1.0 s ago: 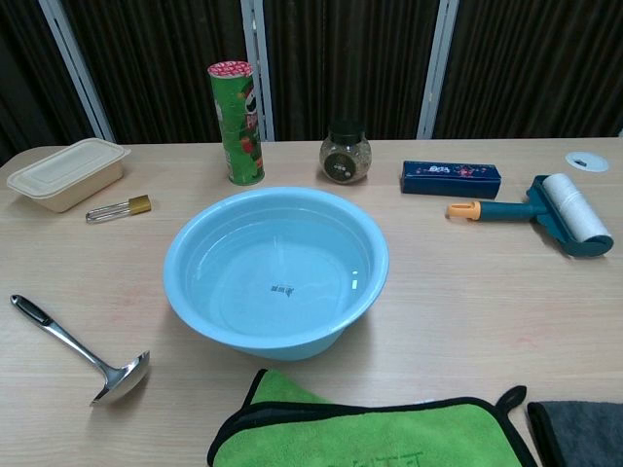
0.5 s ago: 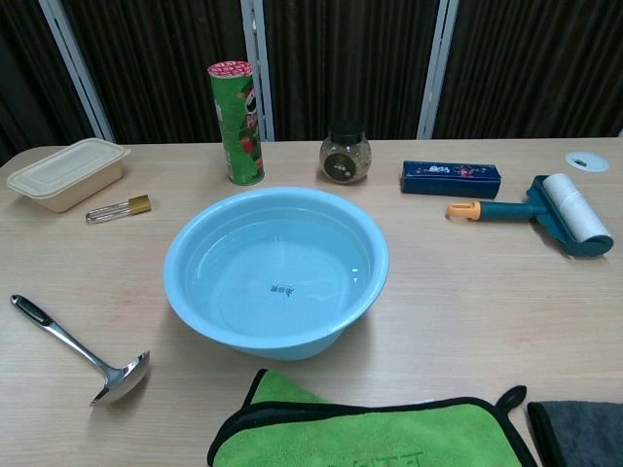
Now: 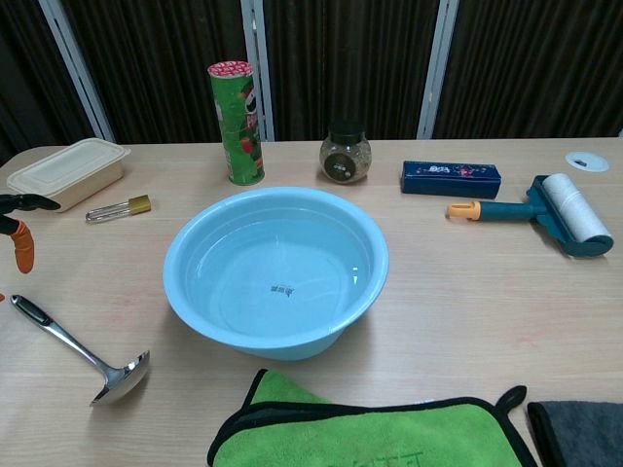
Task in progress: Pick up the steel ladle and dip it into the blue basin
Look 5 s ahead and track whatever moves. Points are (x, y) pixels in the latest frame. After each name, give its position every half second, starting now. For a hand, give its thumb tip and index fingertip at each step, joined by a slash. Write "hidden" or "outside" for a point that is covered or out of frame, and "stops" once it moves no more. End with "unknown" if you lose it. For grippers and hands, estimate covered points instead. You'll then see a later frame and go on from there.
steel ladle with black handle: (88, 354) (88, 354) (88, 354) (88, 354) (88, 354) (88, 355) (88, 356) (86, 358) (75, 391) (90, 378) (115, 344)
robot hand with orange fingertips: (3, 297)/(25, 270) (10, 322)/(30, 300) (26, 328)/(44, 308) (32, 333)/(50, 314) (39, 331)/(58, 312) (52, 336)/(70, 318) (50, 343)/(61, 330) (36, 347)/(42, 334) (11, 362)/(18, 350) (8, 339)/(14, 326) (37, 306)/(45, 290)

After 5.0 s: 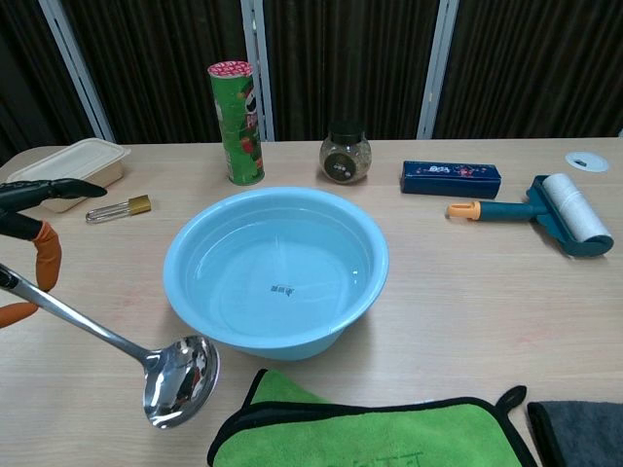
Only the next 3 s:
steel ladle with black handle: (115, 344) (123, 242) (169, 216) (232, 233) (257, 253) (259, 256) (256, 250)
robot hand with orange fingertips: (37, 306)/(45, 290) (65, 226)/(70, 211) (125, 203)/(128, 192) (185, 217)/(187, 206) (209, 233)/(212, 222) (210, 236)/(213, 225) (207, 229)/(209, 218)

